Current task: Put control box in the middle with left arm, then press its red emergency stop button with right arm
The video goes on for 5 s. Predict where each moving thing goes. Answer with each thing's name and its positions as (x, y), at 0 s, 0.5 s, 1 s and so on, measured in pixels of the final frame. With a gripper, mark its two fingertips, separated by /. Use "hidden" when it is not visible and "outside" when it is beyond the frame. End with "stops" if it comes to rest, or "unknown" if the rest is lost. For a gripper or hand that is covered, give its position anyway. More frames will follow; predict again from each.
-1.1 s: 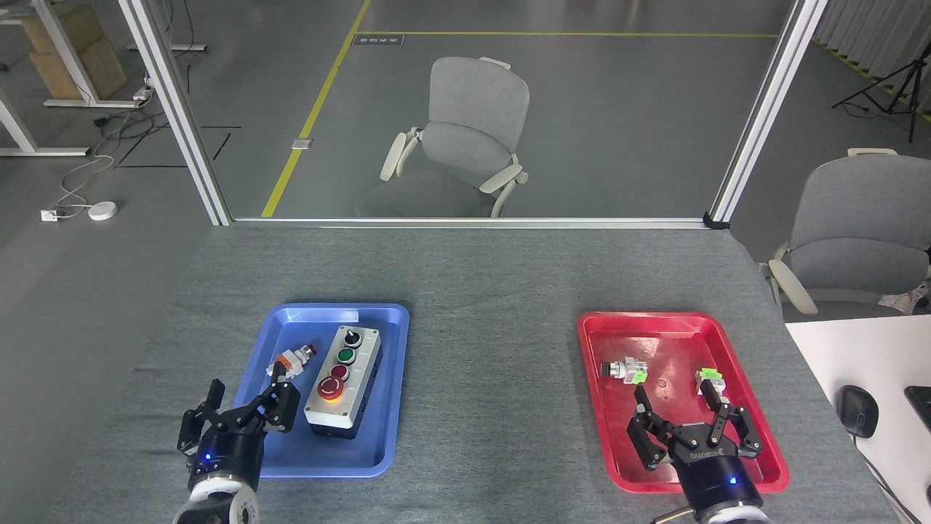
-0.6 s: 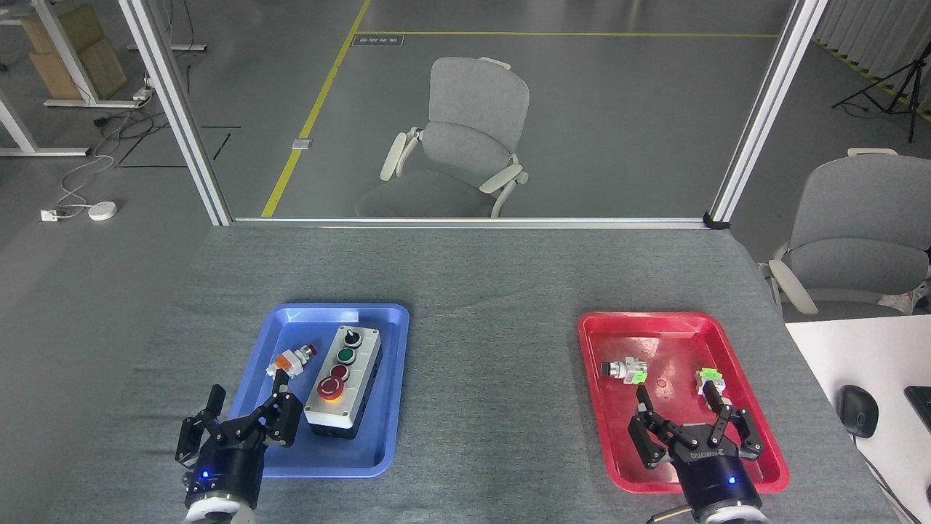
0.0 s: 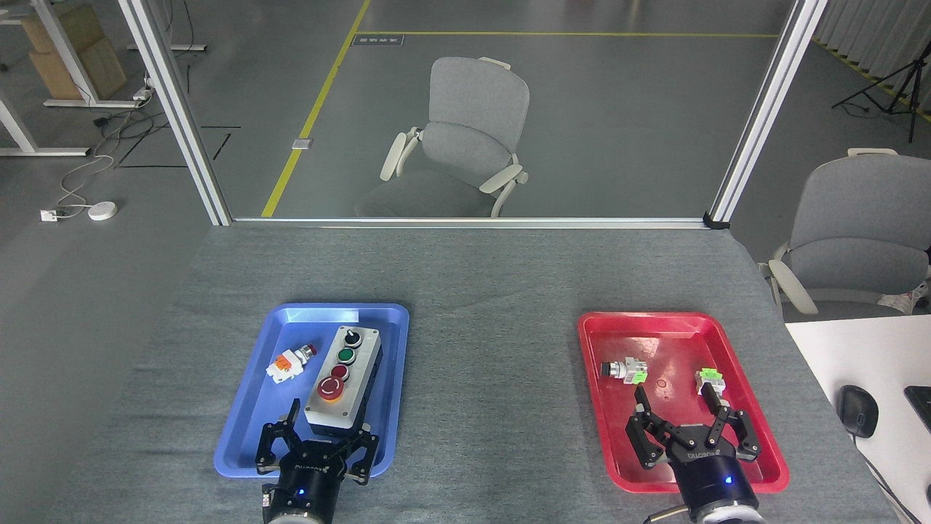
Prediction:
grey control box with buttons: (343, 381) (343, 381) (342, 379) (348, 374) (363, 344) (403, 320) (502, 374) (502, 391) (499, 402) stops
robot's left gripper: (297, 400)/(356, 405) (293, 408)/(350, 412) (291, 405)/(347, 405) (321, 379)/(355, 379) (346, 357)/(346, 357) (404, 317)/(404, 317) (498, 394)/(498, 394) (477, 387)/(516, 401) (433, 398)/(486, 419) (255, 394)/(314, 410) (149, 355)/(213, 354)
robot's right gripper: (700, 382)/(640, 387) (700, 382)/(640, 387) (700, 381)/(640, 386) (700, 381)/(640, 386) (703, 381)/(643, 386) (707, 382)/(647, 386) (711, 382)/(650, 385) (705, 383)/(645, 387) (699, 383)/(642, 387) (630, 381)/(624, 382) (534, 392)/(534, 392)

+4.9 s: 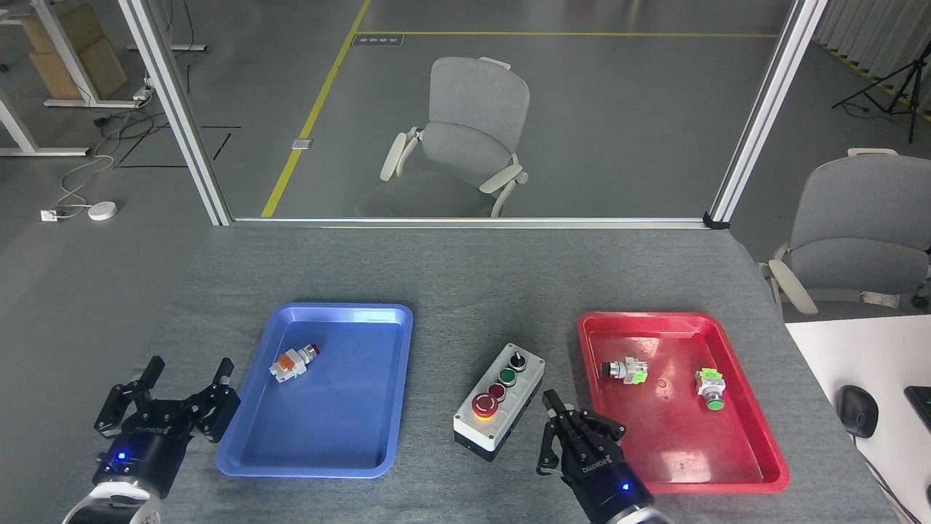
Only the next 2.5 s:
robot's left gripper: (161, 358)/(224, 359) (119, 355)/(183, 341) (121, 349)/(184, 335) (127, 349)/(190, 335) (166, 370)/(224, 355) (191, 394)/(248, 380)
robot's right gripper: (547, 393)/(547, 393) (502, 397)/(502, 397) (493, 408)/(493, 408) (571, 368)/(553, 372) (715, 394)/(655, 390) (718, 390)/(658, 388)

